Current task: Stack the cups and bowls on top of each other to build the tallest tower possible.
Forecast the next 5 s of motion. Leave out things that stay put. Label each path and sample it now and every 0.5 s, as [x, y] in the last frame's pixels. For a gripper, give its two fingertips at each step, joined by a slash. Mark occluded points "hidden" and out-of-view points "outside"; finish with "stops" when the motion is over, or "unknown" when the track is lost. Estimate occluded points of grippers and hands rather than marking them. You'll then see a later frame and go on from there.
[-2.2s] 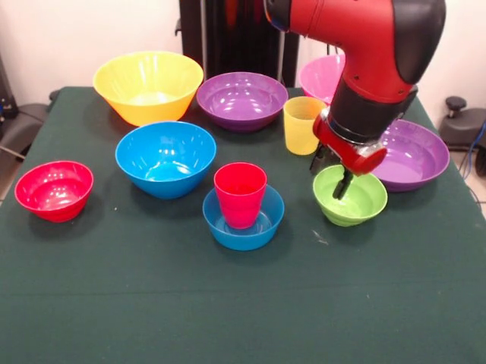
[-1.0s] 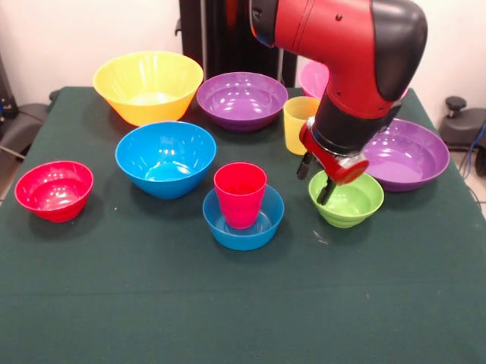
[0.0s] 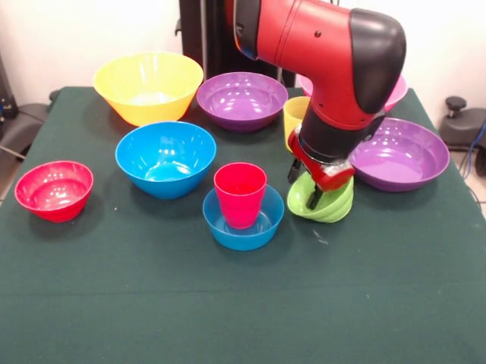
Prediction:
green bowl: [320, 194] [341, 200] [332, 206] stops
gripper: [306, 205]/[293, 186] [316, 210]/[302, 191] [333, 207]/[317, 188] [350, 202]/[333, 184] [339, 203]/[322, 184] [325, 202]/[309, 184] [317, 195]/[302, 178] [317, 191]/[303, 174] [322, 198]/[307, 181] [318, 208]/[303, 192] [316, 211]/[301, 195]

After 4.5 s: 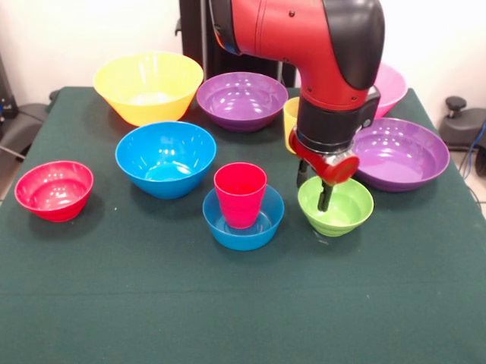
green bowl: [336, 205] [336, 205] [339, 206] [340, 206] [341, 206] [343, 204] [350, 147] [337, 100] [267, 63] [151, 55] [145, 87]
gripper: [318, 209]/[302, 192] [316, 211]/[301, 195] [314, 204]/[311, 201] [314, 203]/[312, 201] [315, 203]/[313, 201] [321, 187]/[321, 187] [328, 125]/[328, 125] [310, 86]/[310, 86] [218, 53]/[218, 53] [109, 53]/[109, 53] [115, 91]/[115, 91]

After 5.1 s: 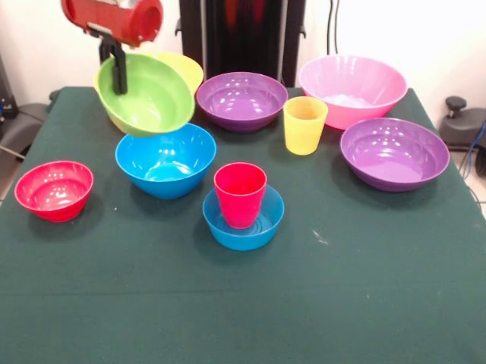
green bowl: [146, 95] [192, 109] [220, 109] [226, 121] [238, 128] [275, 134] [294, 136] [299, 136] [299, 136] [298, 135] [294, 135]
gripper: [115, 91]/[115, 91] [159, 108]/[159, 108] [187, 109]/[187, 109] [194, 120]/[194, 120] [203, 129]/[203, 129] [237, 137]/[237, 137] [269, 142]/[269, 142] [271, 142]/[271, 142] [271, 142]/[271, 142] [270, 141]/[270, 141] [266, 141]/[266, 141]

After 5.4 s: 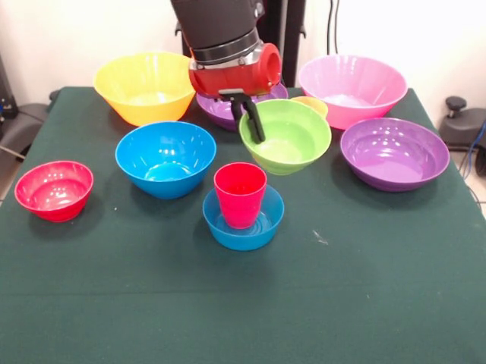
green bowl: [285, 136] [249, 143] [221, 144] [216, 145] [216, 144] [221, 144] [228, 143] [236, 143] [243, 149] [248, 158] [249, 156]
gripper: [253, 143]/[253, 143] [221, 148]/[221, 148] [191, 148]/[191, 148] [184, 149]/[184, 149] [191, 148]/[191, 148] [193, 148]/[193, 148] [202, 147]/[202, 147] [211, 147]/[211, 147] [217, 155]/[217, 155] [223, 164]/[223, 164] [222, 161]/[222, 161]

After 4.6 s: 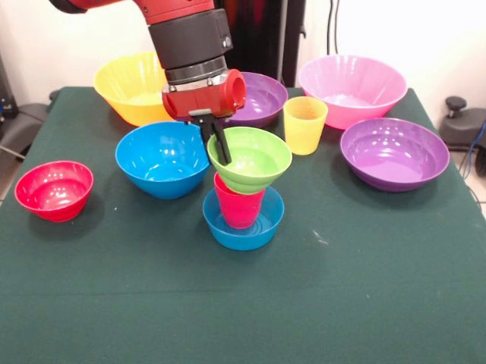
green bowl: [249, 159] [249, 155] [251, 149] [245, 148] [237, 148] [233, 148] [234, 148] [240, 151] [250, 159] [254, 163] [255, 165]
red cup: [240, 195] [240, 195] [240, 195] [240, 195] [240, 195] [240, 195] [240, 195] [240, 195] [241, 195] [248, 198] [251, 199]
gripper: [223, 164]/[223, 164] [223, 160]/[223, 160] [225, 153]/[225, 153] [222, 152]/[222, 152] [211, 152]/[211, 152] [208, 152]/[208, 152] [209, 152]/[209, 152] [215, 154]/[215, 154] [227, 164]/[227, 164] [228, 170]/[228, 170] [230, 170]/[230, 170]

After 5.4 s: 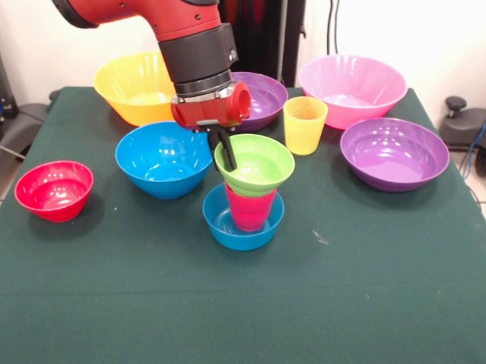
gripper: [229, 170]/[229, 170] [228, 170]/[225, 170] [236, 169]/[213, 170] [234, 169]/[210, 170] [234, 169]/[210, 170] [234, 169]/[210, 170] [234, 169]/[210, 170] [232, 169]/[208, 170] [225, 169]/[201, 169] [221, 168]/[198, 169] [221, 168]/[197, 169]

